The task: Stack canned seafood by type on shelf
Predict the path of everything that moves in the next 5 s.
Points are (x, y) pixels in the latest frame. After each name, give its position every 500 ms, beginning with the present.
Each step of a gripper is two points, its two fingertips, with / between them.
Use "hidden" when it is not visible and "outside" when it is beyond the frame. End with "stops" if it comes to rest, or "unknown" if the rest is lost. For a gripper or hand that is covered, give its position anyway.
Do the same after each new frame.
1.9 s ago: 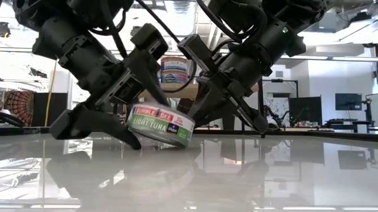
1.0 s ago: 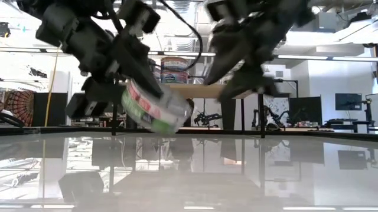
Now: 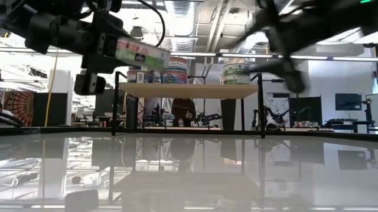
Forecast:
green-labeled tuna can: (143, 54) (144, 39) (143, 27) (147, 26) (154, 33) (193, 39) (250, 42) (232, 48) (206, 57) (200, 65) (200, 71)
robot's left gripper: (141, 63)/(144, 48) (142, 49)/(145, 33) (144, 35)/(145, 18) (145, 36)/(146, 19) (149, 52)/(152, 26) (142, 56)/(146, 30) (118, 52)/(123, 31) (112, 50)/(111, 40) (100, 31)/(95, 22) (95, 28)/(89, 17) (94, 30)/(89, 18)
robot's right gripper: (229, 52)/(239, 76) (166, 32)/(172, 58) (149, 23)/(152, 44) (149, 23)/(152, 42) (149, 28)/(153, 47) (183, 27)/(189, 43) (261, 33)/(268, 48) (240, 47)/(246, 61) (208, 51)/(213, 62) (208, 58)/(213, 68) (208, 59)/(214, 72)

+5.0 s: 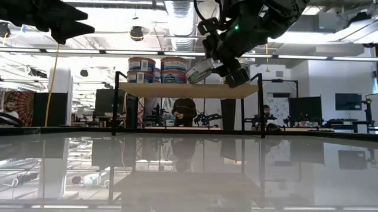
robot's left gripper: (94, 30)/(89, 18) (94, 31)/(89, 20) (96, 40)/(91, 26) (111, 52)/(108, 43) (142, 73)/(141, 69) (187, 72)/(187, 69) (192, 82)/(193, 84) (195, 77)/(197, 77) (187, 59)/(188, 52) (176, 62)/(175, 53) (182, 65)/(181, 58)
robot's right gripper: (208, 59)/(214, 72) (209, 57)/(214, 69) (207, 55)/(213, 66) (207, 55)/(213, 66) (204, 55)/(210, 67) (200, 55)/(206, 67) (199, 45)/(208, 54) (206, 16)/(216, 25) (224, 2)/(234, 8) (217, 4)/(224, 6) (217, 19)/(223, 20)

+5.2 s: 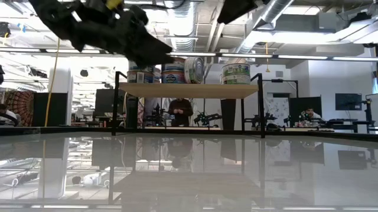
green-labeled tuna can: (194, 71) (194, 70) (192, 69) (193, 70) (194, 71) (193, 70) (192, 69) (191, 69) (194, 68) (200, 64) (210, 45)
robot's left gripper: (175, 62)/(174, 54) (133, 59)/(128, 47) (119, 65)/(115, 51) (116, 76)/(119, 67) (115, 77)/(119, 69) (112, 82)/(117, 73) (111, 84)/(117, 75) (110, 87)/(115, 78) (109, 88)/(114, 79) stops
robot's right gripper: (220, 23)/(225, 23) (210, 30)/(215, 33) (206, 29)/(210, 33) (214, 42)/(214, 41) (220, 50)/(213, 43) (209, 60)/(200, 53) (207, 62)/(194, 56) (202, 61)/(188, 54) (199, 72)/(182, 63) (200, 66)/(191, 61) (202, 42)/(201, 41)

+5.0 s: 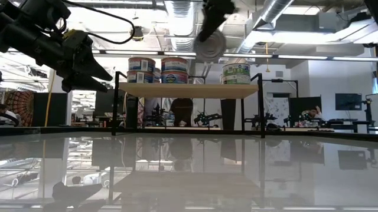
green-labeled tuna can: (210, 45) (209, 47) (201, 64) (206, 73) (206, 79) stops
robot's left gripper: (107, 89)/(112, 80) (105, 92)/(109, 84) (103, 95)/(107, 87) (103, 95)/(108, 87) (103, 95)/(108, 87) (103, 95)/(108, 86) (103, 95)/(108, 87) (103, 95)/(107, 88) (98, 101)/(102, 94) stops
robot's right gripper: (202, 42)/(201, 41) (203, 39)/(208, 37) (194, 61)/(195, 55) (198, 71)/(199, 62) (193, 64)/(195, 54) (210, 22)/(226, 24) (216, 49)/(217, 49) (212, 60)/(212, 60) (208, 66)/(208, 66) (211, 74)/(211, 74) (207, 72)/(207, 72)

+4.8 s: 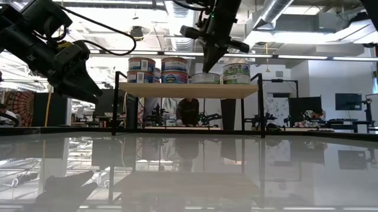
robot's left gripper: (98, 101)/(102, 95) (98, 101)/(102, 95) (98, 101)/(102, 95) (96, 101)/(100, 93) (108, 69)/(108, 60) (112, 66)/(104, 60) (106, 52)/(96, 42) (102, 58)/(92, 48) (99, 74)/(89, 66) stops
robot's right gripper: (207, 72)/(207, 72) (206, 66)/(207, 67) (202, 59)/(204, 59) (262, 57)/(263, 57) (277, 67)/(278, 68) (287, 54)/(287, 55) (327, 62)/(328, 63) outside outside outside (292, 115)/(292, 116)

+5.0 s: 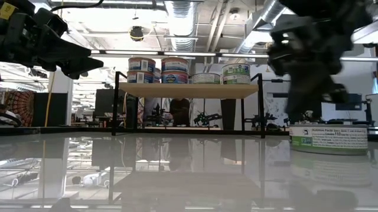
green-labeled tuna can: (329, 140) (329, 140) (329, 140) (231, 139) (175, 135) (168, 134) (168, 134) (168, 134) (165, 134) stops
robot's left gripper: (100, 72)/(89, 63) (100, 72)/(89, 63) (100, 72)/(89, 63) (100, 71)/(90, 63) (101, 68)/(93, 52) (92, 90)/(92, 72) (114, 100)/(120, 84) (137, 112)/(149, 95) (138, 132)/(153, 115) (137, 135)/(153, 118) (133, 140)/(150, 122)
robot's right gripper: (292, 115)/(292, 116) (244, 108)/(244, 108) (318, 99)/(319, 99) (237, 145)/(238, 146) (155, 101)/(156, 103) (226, 71)/(227, 72) (248, 105)/(250, 107) (214, 100)/(217, 104) (188, 111)/(201, 126) (184, 126)/(191, 134) (186, 128)/(189, 131)

